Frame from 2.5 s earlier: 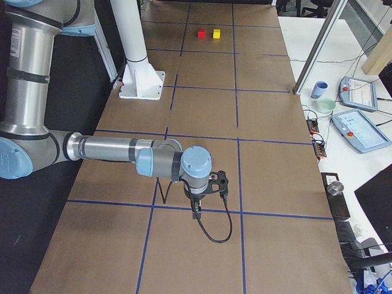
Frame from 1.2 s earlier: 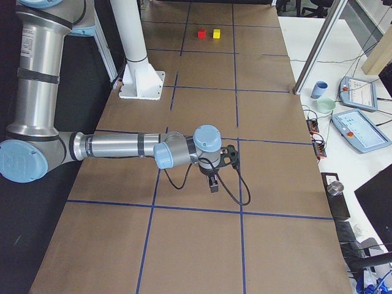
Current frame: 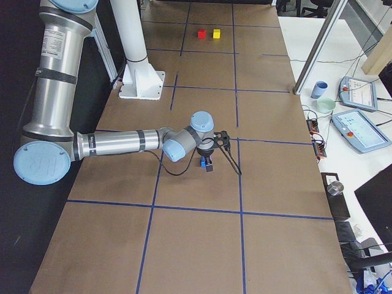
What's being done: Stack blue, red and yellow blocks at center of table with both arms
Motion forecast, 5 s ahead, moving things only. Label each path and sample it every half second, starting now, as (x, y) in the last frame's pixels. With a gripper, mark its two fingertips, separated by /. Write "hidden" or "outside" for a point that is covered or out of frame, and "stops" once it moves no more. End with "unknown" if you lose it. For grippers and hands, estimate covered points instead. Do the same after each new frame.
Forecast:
blue block: (206, 160) (206, 160) (206, 160) (206, 160) (208, 154) (215, 134) (218, 110) (220, 85) (218, 85) stops
robot's right gripper: (206, 153)/(209, 170) (209, 148)/(211, 163) (208, 152)/(210, 167) (206, 155)/(209, 169) (207, 157)/(208, 165) (214, 135)/(216, 143) (219, 101)/(220, 108) (221, 83)/(220, 89) (218, 83)/(217, 88) (216, 83)/(216, 89) (217, 80)/(216, 89)

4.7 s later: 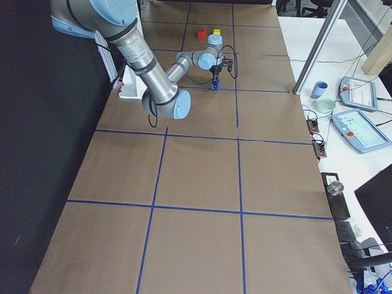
robot's left gripper: outside/(212, 3) outside/(212, 3) outside/(212, 3) outside/(218, 2) outside/(222, 3) (224, 5)/(221, 9) (217, 16)/(215, 21) (208, 25)/(204, 30) (203, 30)/(199, 35) (203, 32)/(199, 37) (203, 35)/(201, 38)
robot's right gripper: (217, 83)/(216, 89) (218, 78)/(217, 87) (227, 74)/(227, 84) (238, 85)/(240, 95) (241, 120)/(249, 133) (213, 163)/(222, 181) (194, 177)/(202, 197) (193, 178)/(200, 199) stops

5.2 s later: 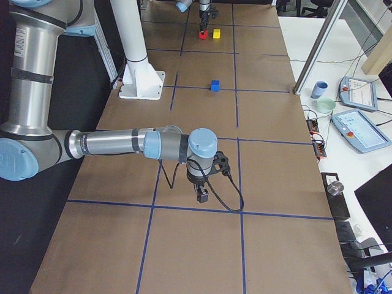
red block: (203, 34) (205, 38) (207, 45) (209, 57) (211, 69) (213, 77) (213, 78) stops
robot's left gripper: (204, 36)/(202, 38) (207, 37)/(206, 40) (206, 48)/(205, 52) (209, 65)/(209, 69) (212, 74)/(212, 79) (214, 76)/(214, 81) (215, 77)/(215, 82) stops

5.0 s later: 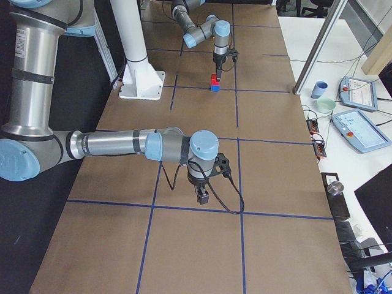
yellow block: hidden (216, 34) (216, 34) (216, 34) (216, 34) (216, 34) (216, 34) (216, 34) (217, 35) (218, 40) (219, 45)
robot's left gripper: (217, 76)/(217, 83) (219, 68)/(219, 75) (223, 48)/(221, 55) (221, 28)/(218, 34) (215, 23)/(214, 29) (216, 28)/(216, 33) (216, 32)/(216, 38) (214, 34)/(215, 40) (215, 37)/(215, 41) (219, 36)/(219, 40) (217, 50)/(216, 54)

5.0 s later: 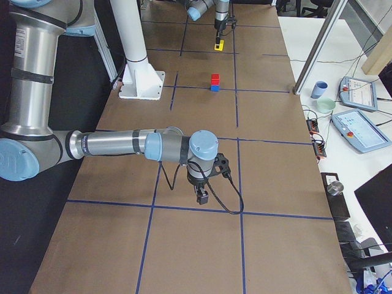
yellow block: (219, 45) (218, 55) (217, 65) (216, 72) stops
robot's left gripper: (217, 50)/(216, 54) (216, 64)/(215, 69) (215, 71)/(215, 76) (215, 73)/(215, 78) (215, 73)/(215, 78) (215, 73)/(214, 79) (218, 68)/(217, 76) (223, 53)/(221, 60) (230, 32)/(227, 39) (230, 12)/(226, 18) outside/(218, 4)

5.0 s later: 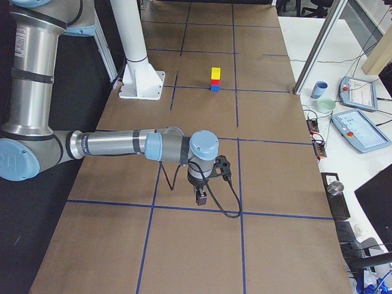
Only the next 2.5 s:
robot's left gripper: outside/(218, 4) outside/(210, 4) stops

